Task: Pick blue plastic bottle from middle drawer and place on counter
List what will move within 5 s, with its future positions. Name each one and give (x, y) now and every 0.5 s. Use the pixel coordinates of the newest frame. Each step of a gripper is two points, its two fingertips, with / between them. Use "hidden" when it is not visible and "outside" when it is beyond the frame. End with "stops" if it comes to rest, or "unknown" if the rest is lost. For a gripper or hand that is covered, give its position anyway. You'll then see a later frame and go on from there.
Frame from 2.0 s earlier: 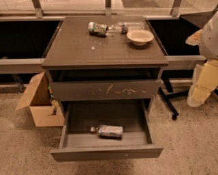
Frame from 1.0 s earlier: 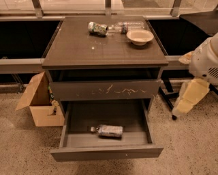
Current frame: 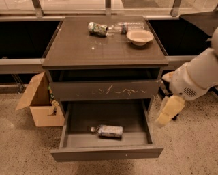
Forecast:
robot gripper with yellow fingers: (158, 124)/(162, 78) (143, 131)/(141, 85) (134, 136)/(128, 94) (128, 138)/(121, 100) (126, 138)/(120, 101) (123, 139)/(118, 105) (121, 140)/(115, 108) (117, 140)/(114, 110) (116, 140)/(114, 111) (114, 140)/(113, 112) (111, 141)/(111, 113)

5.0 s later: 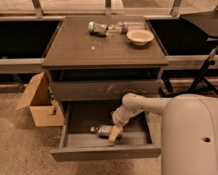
blue-labeled plastic bottle: (108, 131) (108, 131) (108, 131) (108, 131) (108, 131) (109, 130) (111, 126) (112, 125) (112, 124) (114, 119) (116, 113)
robot gripper with yellow fingers: (111, 141)/(111, 113) (110, 141)/(110, 114) (109, 142)/(109, 116) (107, 142)/(107, 119) (106, 139)/(106, 122) (107, 136)/(106, 123) (109, 133)/(109, 118) (110, 132)/(108, 118) (111, 131)/(108, 117) (113, 127)/(107, 113) (116, 122)/(109, 107)

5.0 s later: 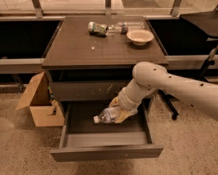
blue-labeled plastic bottle: (116, 113) (123, 105) (129, 97) (133, 89) (131, 83) (126, 66) (122, 50) (122, 48) (123, 42) (122, 33) (121, 30)
robot gripper with yellow fingers: (116, 122)/(109, 107) (123, 115)/(116, 97) (130, 107)/(123, 88) (134, 100)/(127, 80) (132, 94)/(125, 74) (128, 77)/(120, 57) (124, 60)/(115, 40) (124, 59)/(115, 38) (123, 53)/(116, 32) (121, 44)/(116, 24) (119, 40)/(117, 21)

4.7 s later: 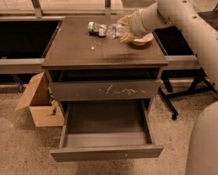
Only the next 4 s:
blue-labeled plastic bottle: (122, 31) (121, 30) (113, 28) (103, 27) (97, 30) (95, 32) (94, 36) (95, 37) (99, 33)
green soda can: (98, 29) (98, 29) (98, 29) hidden hidden (98, 29) (98, 29) (99, 28) (100, 25)
robot gripper with yellow fingers: (120, 41)/(117, 22) (119, 40)/(117, 21) (111, 37)/(110, 19) (101, 35)/(100, 17) (95, 38)/(94, 20) (93, 40)/(93, 22) (92, 44)/(92, 23) (93, 48)/(93, 21) (97, 51)/(99, 13)

